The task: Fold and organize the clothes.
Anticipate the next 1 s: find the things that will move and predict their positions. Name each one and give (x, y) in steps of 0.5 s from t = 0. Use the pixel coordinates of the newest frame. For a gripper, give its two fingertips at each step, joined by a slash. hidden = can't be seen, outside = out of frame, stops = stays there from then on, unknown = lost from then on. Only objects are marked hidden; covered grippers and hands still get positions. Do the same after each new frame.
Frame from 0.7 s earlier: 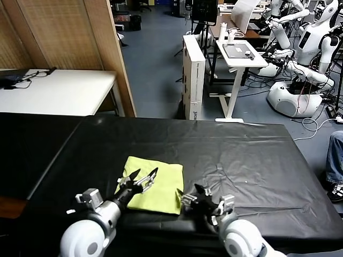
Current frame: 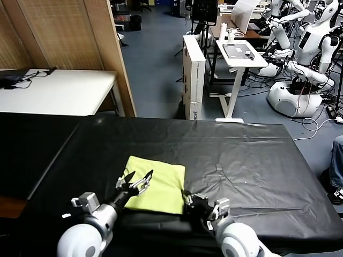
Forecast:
folded yellow-green T-shirt: (153, 185) (181, 183) (181, 183)
robot's left gripper: (136, 172)/(155, 170) (134, 170)/(152, 168) (126, 163)/(145, 163)
robot's right gripper: (180, 189)/(178, 190) (210, 176)/(208, 177) (227, 166)/(210, 171)

